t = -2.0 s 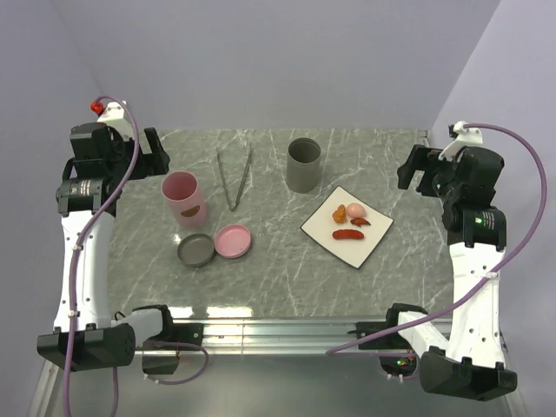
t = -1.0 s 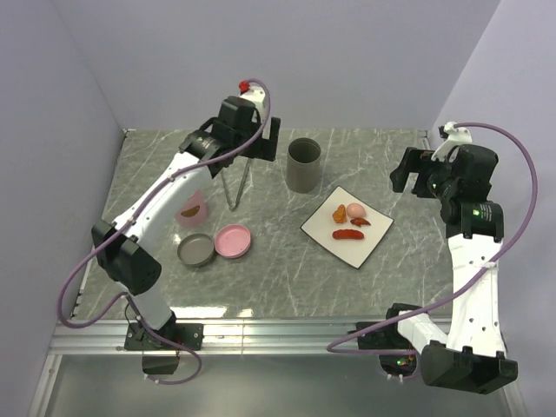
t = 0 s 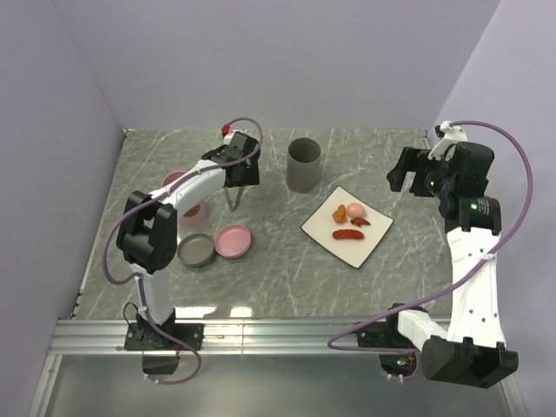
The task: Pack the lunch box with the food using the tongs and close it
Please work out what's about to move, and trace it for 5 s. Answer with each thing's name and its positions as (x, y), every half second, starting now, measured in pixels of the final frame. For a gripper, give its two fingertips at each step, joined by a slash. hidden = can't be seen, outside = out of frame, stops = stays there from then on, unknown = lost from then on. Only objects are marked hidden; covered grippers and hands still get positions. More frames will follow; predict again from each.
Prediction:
metal tongs: (234, 175) (234, 175) (234, 175) (234, 174) (234, 174) (235, 173) (235, 178) (234, 185) (235, 173) (241, 159) (250, 168)
robot's left gripper: (221, 183)/(249, 181) (217, 186)/(244, 185) (220, 192)/(247, 192) (221, 181)/(247, 182) (223, 179)/(248, 180) (225, 177)/(247, 181) (226, 183)/(243, 187) (226, 191)/(240, 194) (229, 172)/(241, 177) (233, 163)/(242, 166) (244, 173)/(251, 176)
robot's right gripper: (389, 175)/(421, 177) (388, 175)/(419, 178) (387, 176)/(418, 179) (387, 177)/(417, 179) (385, 177)/(415, 180) (384, 177)/(414, 180) (384, 177)/(414, 179) (383, 177)/(413, 179) (380, 177)/(410, 177) (356, 178)/(386, 167) (322, 190)/(346, 155)

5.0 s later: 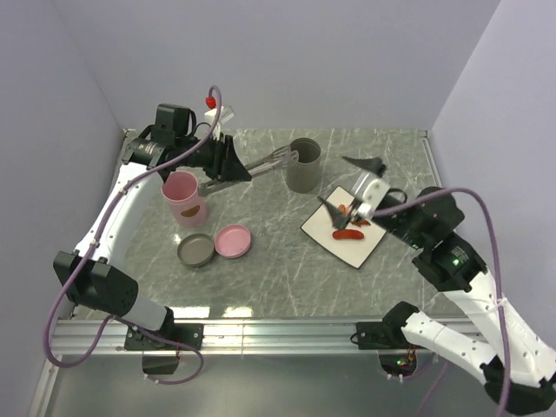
metal tongs: (251, 169) (252, 183) (254, 194) (256, 205) (256, 213) (256, 216) (257, 216) (258, 205) (260, 191) (263, 190) (276, 202)
robot's left gripper: (245, 174)/(251, 177) (246, 188)/(251, 191) (247, 199)/(251, 202) (250, 209)/(254, 212) (250, 214)/(253, 218) (250, 218)/(253, 224) (250, 220)/(253, 226) (252, 218)/(255, 222) (250, 204)/(255, 210) (245, 194)/(253, 205) (259, 204)/(265, 220)
robot's right gripper: (317, 192)/(340, 156) (271, 216)/(276, 182) (264, 214)/(264, 182) (262, 217)/(260, 187) (259, 209)/(257, 201) (259, 212)/(258, 203) (261, 211)/(259, 203) (266, 216)/(263, 197) (282, 226)/(285, 195) (324, 194)/(350, 170) (358, 201)/(385, 200)

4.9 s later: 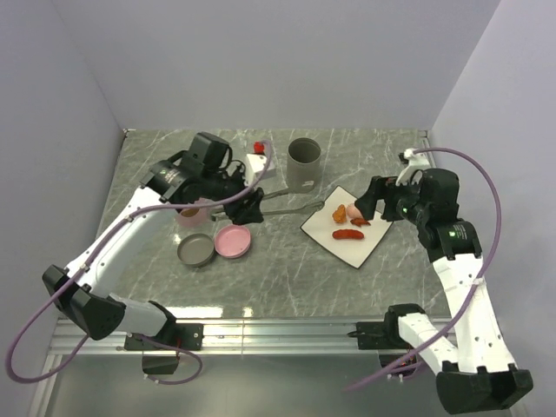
metal tongs: (273, 202) (300, 201) (316, 202) (322, 204) (325, 204) (327, 204) (327, 208) (328, 208) (330, 196) (288, 178) (213, 167)
pinkish egg: (355, 210) (355, 210) (355, 210) (355, 210) (355, 208) (354, 205) (358, 208) (358, 208) (365, 192) (325, 166) (246, 144)
robot's left gripper: (257, 204)/(263, 219) (286, 199)/(293, 213) (304, 199)/(311, 214) (311, 202)/(318, 216) (314, 205)/(320, 217) (316, 204)/(321, 215) (318, 209)/(323, 219) (318, 209)/(323, 218) (321, 198)/(326, 207) (285, 186)/(291, 196) (195, 178)/(204, 185)
robot's right gripper: (356, 202)/(383, 199) (376, 189)/(401, 195) (379, 176)/(404, 180) (378, 176)/(403, 178) (378, 177)/(403, 179) (378, 177)/(403, 179) (377, 177)/(402, 179) (377, 177)/(402, 179) (378, 178)/(403, 179) (381, 171)/(407, 171) (378, 173)/(402, 174)

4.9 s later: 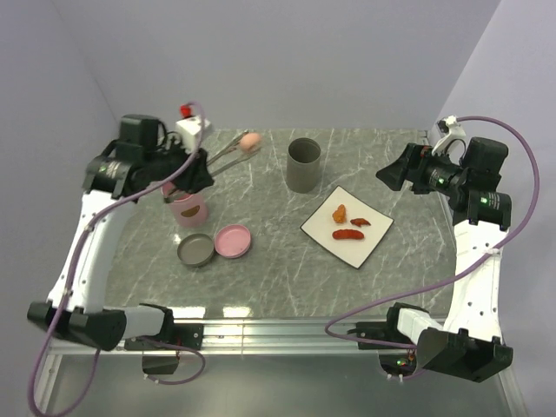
metal tongs: (217, 164) (181, 187) (157, 199) (153, 194) (161, 191) (226, 202) (279, 212) (299, 218) (313, 223) stops
pinkish egg: (250, 142) (210, 163) (186, 176) hidden hidden hidden hidden hidden hidden hidden hidden
robot's left gripper: (204, 173)/(214, 181) (159, 200)/(170, 204) (146, 210)/(157, 213) (142, 207)/(156, 210) (137, 190)/(154, 195) (207, 185)/(217, 198) (269, 213)/(275, 228) (296, 222)/(297, 236) (307, 218)/(308, 231) (307, 224)/(307, 234) (309, 225)/(310, 233)
robot's right gripper: (378, 173)/(403, 174) (376, 173)/(400, 173) (375, 176)/(398, 176) (375, 176)/(398, 176) (375, 176)/(397, 176) (374, 176)/(397, 176) (376, 178)/(399, 178) (376, 187)/(401, 185) stops

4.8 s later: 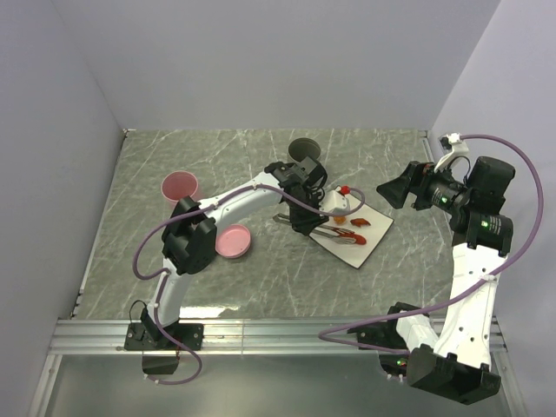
metal tongs: (316, 228) (316, 214) (291, 179) (274, 156) (276, 154) (278, 153) (290, 166) (302, 204) (306, 221) (312, 222) (315, 222)
red sausage: (352, 237) (354, 217) (329, 172) (307, 143) (305, 145) (306, 149) hidden hidden hidden hidden hidden
robot's left gripper: (308, 226)/(309, 235) (309, 218)/(311, 226) (286, 186)/(290, 193) (263, 153)/(269, 158) (266, 161)/(272, 166) (265, 159)/(275, 166) (275, 162)/(284, 173) (286, 215)/(295, 226) (292, 222)/(303, 231) (301, 223)/(312, 232) (304, 226)/(313, 234)

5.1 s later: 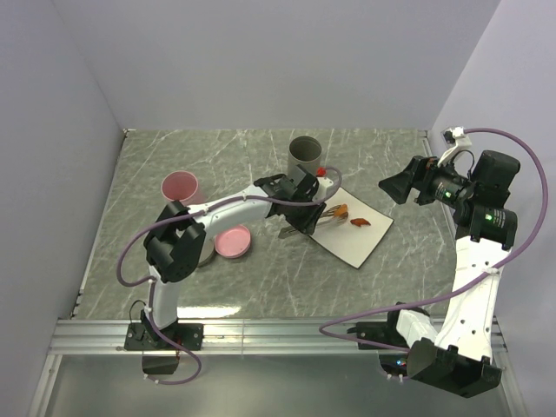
metal tongs: (315, 222) (316, 202) (297, 168) (278, 150) (280, 155) (285, 155) (317, 190) (326, 216) (327, 221) stops
orange fried chicken piece: (341, 212) (346, 188) (328, 149) (305, 129) (306, 138) hidden hidden hidden hidden hidden hidden
robot's left gripper: (306, 226)/(313, 232) (305, 217)/(312, 224) (288, 163)/(296, 168) (270, 158)/(277, 162) (271, 163)/(279, 167) (272, 159)/(283, 165) (309, 195)/(315, 207) (314, 217)/(319, 228) (315, 219)/(320, 230) (316, 221)/(322, 231) (318, 222)/(321, 229)

